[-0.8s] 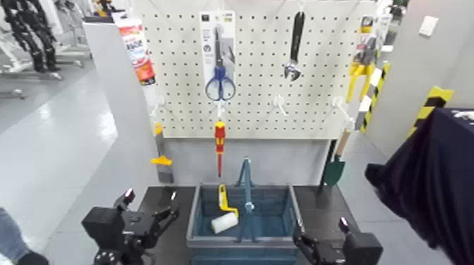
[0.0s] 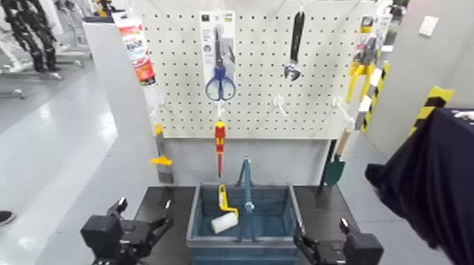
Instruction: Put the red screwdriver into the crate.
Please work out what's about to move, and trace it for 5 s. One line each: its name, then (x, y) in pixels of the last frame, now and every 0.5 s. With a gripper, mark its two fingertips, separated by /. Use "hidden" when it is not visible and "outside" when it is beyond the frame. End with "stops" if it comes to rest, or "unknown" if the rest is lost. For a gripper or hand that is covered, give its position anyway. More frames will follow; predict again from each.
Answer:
red screwdriver: (220, 145) (220, 145) (220, 145) (220, 145) (220, 145) (220, 145) (220, 145) (220, 145) (219, 144) (215, 148) (210, 155)
robot's left gripper: (126, 202)/(170, 205) (144, 187)/(183, 194) (162, 172)/(197, 182) (173, 158)/(205, 168) (188, 146)/(217, 158) (200, 140)/(226, 153) (211, 135)/(230, 144) (221, 136)/(226, 138) (221, 136)/(226, 138) (221, 136)/(226, 139) (215, 141)/(220, 143)

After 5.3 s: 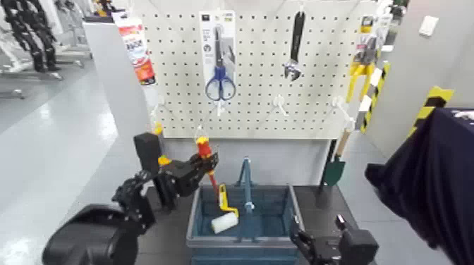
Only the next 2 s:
red screwdriver: (207, 160) (217, 179) (227, 199) (224, 218) (216, 227)
robot's left gripper: (210, 156)/(215, 157) (217, 180)/(222, 181) (230, 196)/(235, 196) (210, 193)/(230, 190) (182, 174)/(213, 176)

